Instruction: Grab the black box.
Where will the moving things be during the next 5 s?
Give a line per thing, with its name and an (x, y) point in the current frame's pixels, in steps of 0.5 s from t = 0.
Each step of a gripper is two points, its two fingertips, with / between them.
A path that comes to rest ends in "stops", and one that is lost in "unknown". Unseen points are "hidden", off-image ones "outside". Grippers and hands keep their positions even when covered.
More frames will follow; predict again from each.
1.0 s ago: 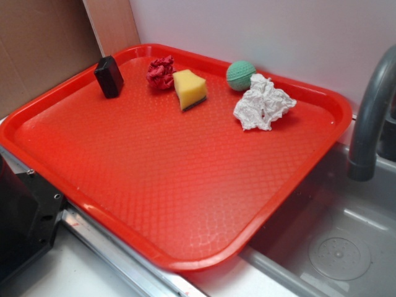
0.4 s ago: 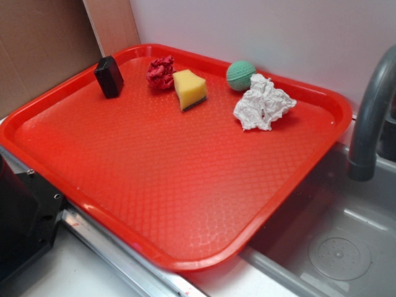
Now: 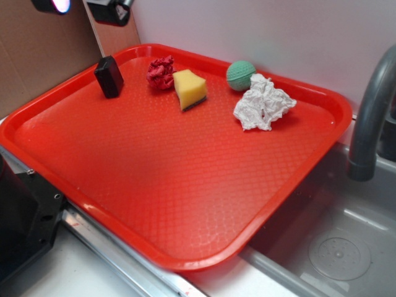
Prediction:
black box: (109, 77) (109, 77) (109, 77) (109, 77) (109, 77) (109, 77) (109, 77) (110, 75) (111, 74) (101, 64) (96, 58)
robot's right gripper: (68, 8)/(115, 15) (66, 38)/(106, 39) (81, 49)/(119, 48) (88, 70)/(125, 68) (88, 69)/(126, 67) (94, 72)/(131, 70) (95, 76)/(132, 73) (102, 83)/(138, 81) (111, 82)/(136, 81) (109, 85)/(132, 85) (107, 37)/(127, 37)

